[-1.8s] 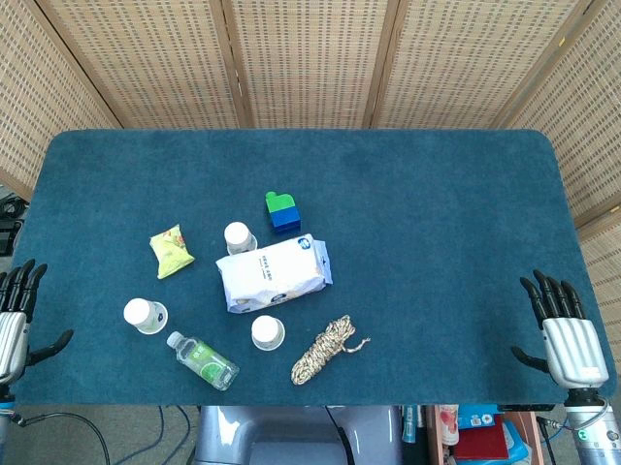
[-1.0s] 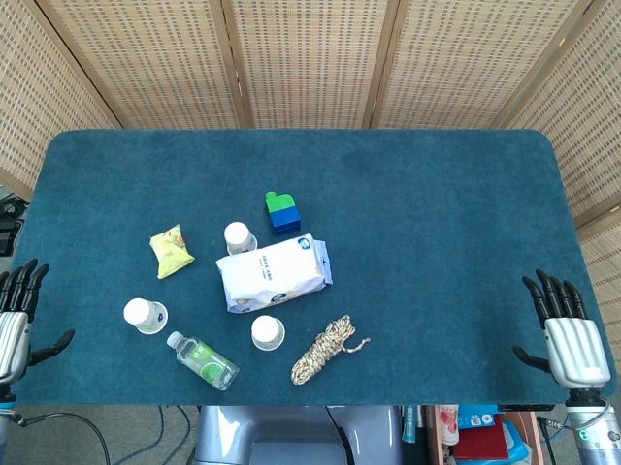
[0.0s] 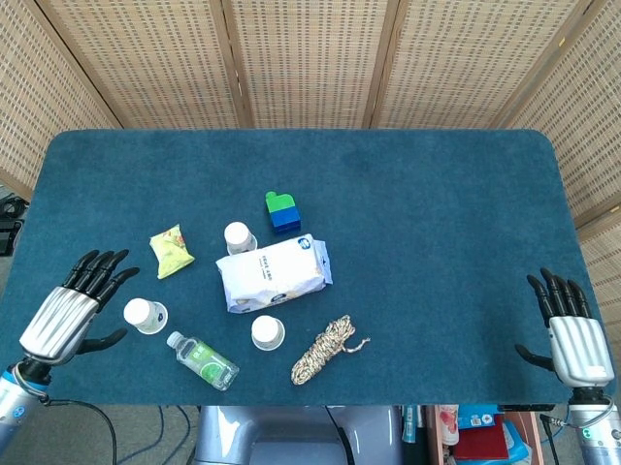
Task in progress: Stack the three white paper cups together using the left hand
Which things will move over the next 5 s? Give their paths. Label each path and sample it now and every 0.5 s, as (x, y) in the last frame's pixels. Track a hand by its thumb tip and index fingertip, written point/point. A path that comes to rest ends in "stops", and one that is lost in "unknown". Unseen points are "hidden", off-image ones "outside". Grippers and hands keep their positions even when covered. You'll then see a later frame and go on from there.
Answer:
white paper cup: (268, 332) (268, 332) (268, 332) (268, 332) (268, 332) (268, 332) (267, 333) (269, 329) (262, 309) (211, 282) (149, 291)
left robot hand: (126, 330)/(139, 269) (162, 334)/(185, 280) (196, 335)/(229, 290) (222, 336)/(258, 297) (239, 341)/(276, 303) (246, 344)/(285, 306) (251, 345)/(287, 310) (253, 343)/(283, 312) (244, 325)/(270, 294) (194, 301)/(215, 267) (132, 310)/(151, 275)
right robot hand: (516, 346)/(528, 276) (518, 345)/(531, 275) (520, 343)/(535, 274) (526, 341)/(544, 271) (529, 340)/(549, 270) (532, 339)/(554, 269) (535, 337)/(559, 268) (537, 337)/(563, 267) (539, 336)/(564, 266) (536, 337)/(559, 268) (532, 338)/(555, 268)

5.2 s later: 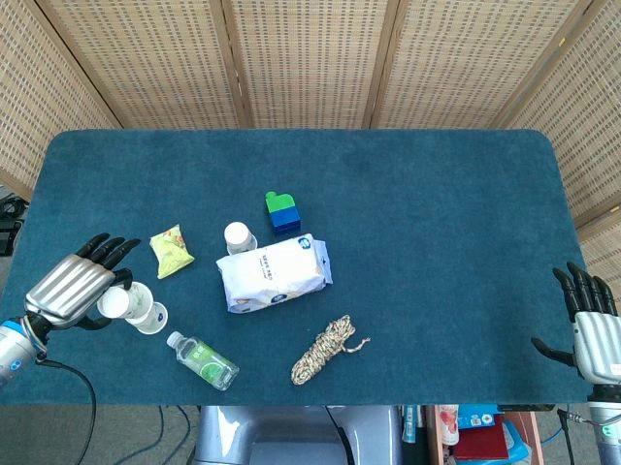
white paper cup: (126, 301) (110, 313) (126, 308) (134, 309) (145, 314) stops
white paper cup: (240, 239) (240, 239) (240, 239) (240, 239) (240, 239) (240, 239) (240, 239) (240, 239) (239, 240) (239, 241) (219, 229)
left robot hand: (109, 321)/(128, 286) (94, 331)/(113, 296) (108, 324)/(128, 288) (112, 319)/(137, 272) (125, 300)/(151, 238) (160, 263)/(183, 205) (200, 251)/(221, 203) (219, 250)/(238, 209) (229, 251)/(244, 213) (231, 253)/(244, 221) (207, 242)/(219, 209)
right robot hand: (532, 338)/(554, 268) (530, 339)/(551, 269) (530, 339)/(551, 269) (530, 339)/(551, 269) (530, 338)/(552, 269) (532, 338)/(555, 268) (537, 335)/(563, 266) (543, 334)/(571, 265) (547, 332)/(579, 263) (553, 330)/(586, 262) (548, 332)/(579, 264)

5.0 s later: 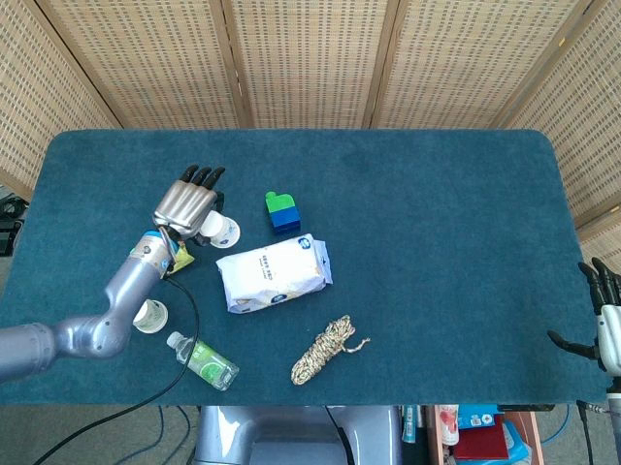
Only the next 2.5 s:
white paper cup: (219, 229) (154, 262) (119, 296) (123, 304) (130, 310) (143, 313)
left robot hand: (207, 242)/(219, 209) (139, 277)/(151, 243) (103, 312)/(115, 279) (108, 319)/(120, 286) (113, 322)/(131, 278) (121, 322)/(147, 260)
right robot hand: (548, 332)/(579, 264) (542, 333)/(571, 264) stops

